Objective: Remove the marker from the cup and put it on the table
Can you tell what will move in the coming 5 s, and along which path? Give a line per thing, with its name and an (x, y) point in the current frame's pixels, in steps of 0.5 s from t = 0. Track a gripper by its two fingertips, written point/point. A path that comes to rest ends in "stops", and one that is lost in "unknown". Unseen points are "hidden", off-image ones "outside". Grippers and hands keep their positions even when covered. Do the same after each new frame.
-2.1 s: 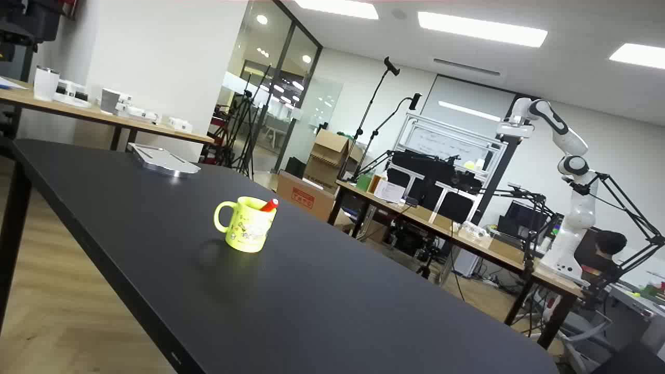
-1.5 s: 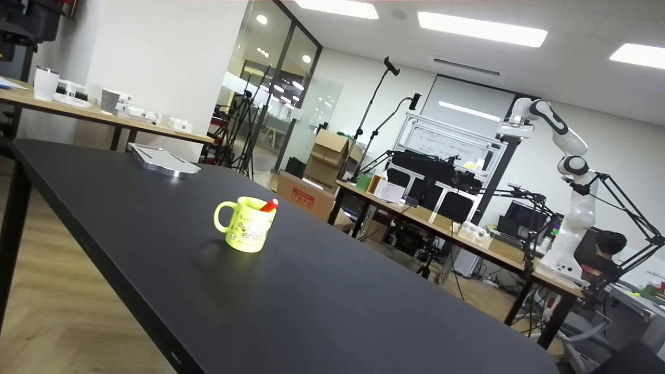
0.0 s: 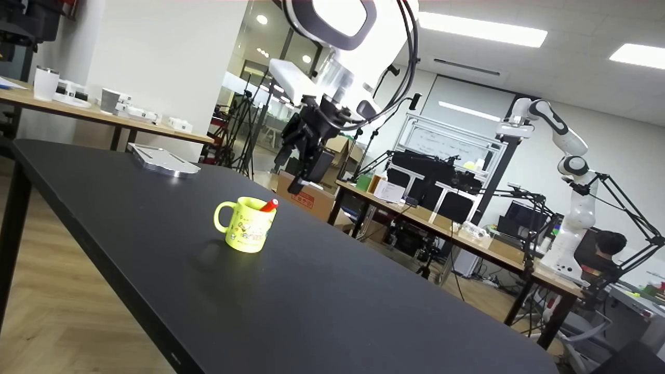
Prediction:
gripper: (293, 192)/(280, 165) (282, 210)/(274, 180) (270, 218)/(264, 188) (268, 218)/(261, 189) (274, 215)/(266, 186) (277, 217)/(269, 187) (270, 224)/(265, 205) (270, 221)/(269, 215) (271, 224)/(268, 213) (276, 220)/(273, 197) (252, 214)/(253, 192)

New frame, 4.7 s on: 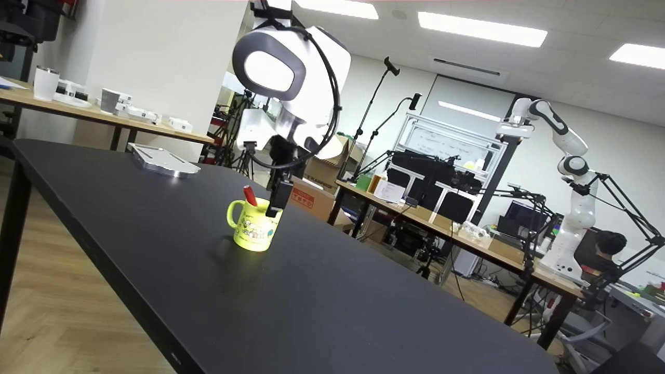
red-capped marker: (257, 213) (257, 213) (259, 213) (260, 213) (259, 213) (258, 213) (261, 209) (281, 189) (314, 180) (327, 230) (340, 280)
gripper: (271, 215)/(271, 191) (244, 210)/(245, 191) (250, 198)/(249, 185) (255, 194)/(253, 173) (254, 200)/(252, 184) (247, 201)/(247, 196) (255, 195)/(254, 190) (267, 168)/(266, 163) (325, 150)/(323, 144) (343, 224)/(341, 217) (318, 305)/(316, 297)

